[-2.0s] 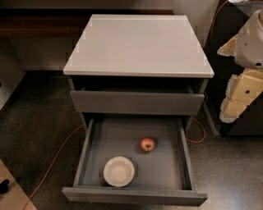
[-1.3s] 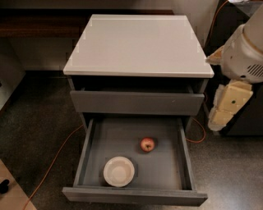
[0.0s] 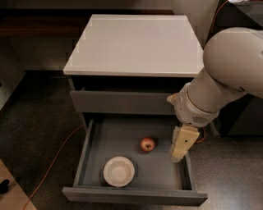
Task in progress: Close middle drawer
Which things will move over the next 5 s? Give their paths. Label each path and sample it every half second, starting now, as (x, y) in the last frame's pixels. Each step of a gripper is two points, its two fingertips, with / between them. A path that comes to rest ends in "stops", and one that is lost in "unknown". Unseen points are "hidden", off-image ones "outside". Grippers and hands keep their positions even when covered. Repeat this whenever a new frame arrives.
robot gripper: (168, 99)/(175, 160) (158, 113)/(166, 169) (148, 128)/(155, 177) (137, 143)/(144, 186) (130, 164)/(134, 189) (128, 183)/(128, 189) (125, 189)/(125, 195) (123, 193)/(123, 199) (119, 198)/(120, 204) (117, 200)/(118, 206) (117, 200)/(117, 206)

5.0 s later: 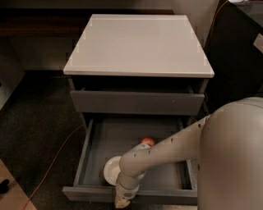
gray drawer: (135, 162) (135, 161) (135, 160) (135, 159) (135, 156) (135, 155) (135, 153) (136, 151) (136, 149) (136, 147) (136, 145)
white bowl: (119, 171) (119, 169) (119, 167) (119, 166) (120, 163) (120, 161) (120, 157) (120, 154) (120, 152) (121, 149) (121, 146)
red apple: (148, 144) (147, 142) (148, 140) (147, 139) (145, 137) (147, 135) (148, 133) (146, 130) (146, 128) (147, 126) (148, 124)
robot gripper: (117, 200)/(117, 206) (117, 198)/(117, 204) (117, 196)/(118, 201) (118, 194)/(118, 199) (119, 190)/(119, 195) (119, 187)/(120, 191) (120, 181)/(121, 186) (122, 178)/(122, 183) (123, 175)/(123, 180) (124, 172)/(124, 177) (125, 169)/(125, 174)

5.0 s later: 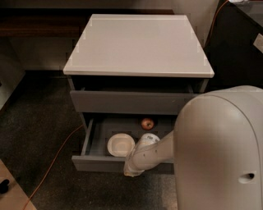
gray drawer: (136, 145) (136, 144) (136, 141) (136, 139) (136, 136) (136, 134) (136, 132) (136, 131) (136, 129) stops
white bowl: (121, 146) (121, 143) (122, 140) (122, 135) (122, 131) (123, 127) (123, 124) (123, 122) (123, 119) (123, 118) (123, 117)
red apple: (148, 124) (147, 122) (146, 119) (146, 116) (146, 112) hidden hidden hidden hidden hidden hidden
robot gripper: (125, 169)/(125, 174) (127, 166)/(127, 171) (129, 162)/(129, 166) (131, 155)/(131, 160) (132, 150)/(132, 154) (133, 147)/(132, 151) (133, 143)/(133, 147) (133, 140)/(133, 144) (134, 138)/(134, 141) (135, 136)/(135, 140) (136, 136)/(136, 139)

